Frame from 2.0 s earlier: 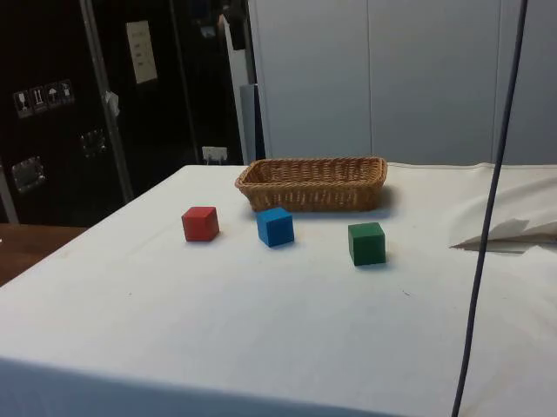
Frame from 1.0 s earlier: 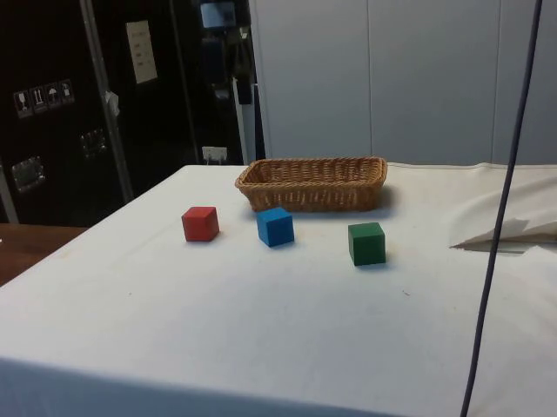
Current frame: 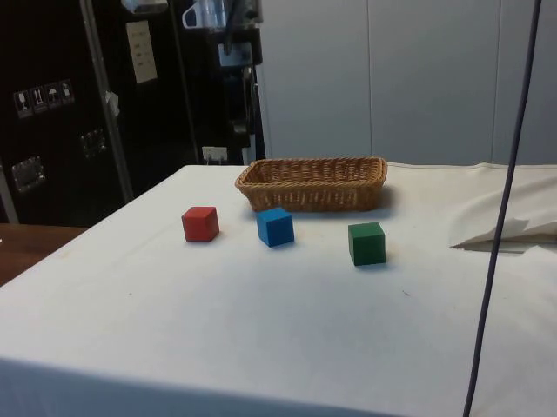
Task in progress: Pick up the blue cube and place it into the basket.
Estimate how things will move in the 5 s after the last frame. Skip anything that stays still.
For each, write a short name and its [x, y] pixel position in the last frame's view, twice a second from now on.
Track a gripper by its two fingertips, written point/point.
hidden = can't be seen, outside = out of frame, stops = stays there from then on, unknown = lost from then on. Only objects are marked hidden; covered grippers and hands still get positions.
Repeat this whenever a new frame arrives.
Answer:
blue cube: [275, 227] [275, 227] [275, 227] [275, 227] [275, 227] [275, 227] [275, 226] [274, 222] [273, 217] [271, 200] [268, 179]
robot gripper: [243, 145]/[251, 134] [249, 162]/[252, 149] [256, 187]/[257, 168] [264, 203]/[261, 182] [273, 220]/[267, 198] [284, 236]/[273, 214] [283, 237]/[273, 216] [281, 232]/[272, 214] [279, 227]/[272, 212] [276, 209]/[269, 195] [273, 188]/[266, 175]

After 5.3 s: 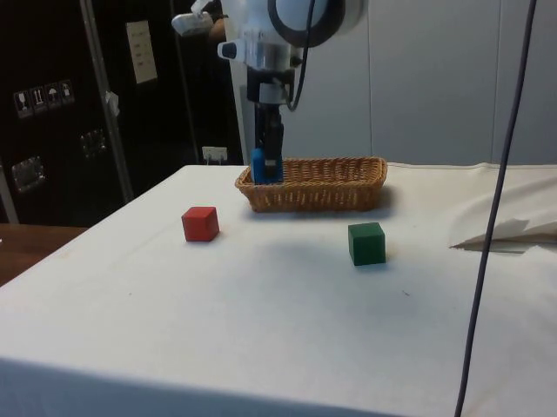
blue cube: [266, 166] [267, 152] [269, 137] [272, 128] [280, 124] [288, 129] [297, 142] [305, 154] [311, 162] [314, 168] [313, 170]
robot gripper: [271, 175]/[265, 162] [270, 161]/[267, 149] [270, 146]/[269, 135] [273, 136]/[273, 126] [279, 132]/[280, 122] [286, 137]/[289, 126] [295, 150]/[299, 139] [303, 162]/[308, 150] [308, 171]/[312, 158] [312, 176]/[317, 164] [310, 179]/[316, 167]

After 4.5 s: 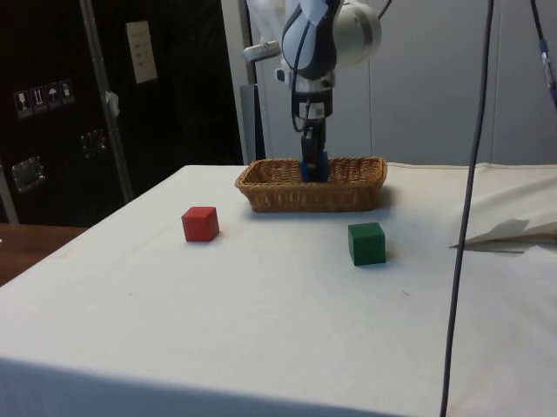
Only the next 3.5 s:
robot gripper: [312, 176]/[317, 164] [310, 179]/[316, 167] [309, 182]/[315, 168] [307, 182]/[316, 164] [303, 167]/[314, 151] [296, 153]/[307, 139] [287, 140]/[298, 128] [278, 128]/[288, 117]

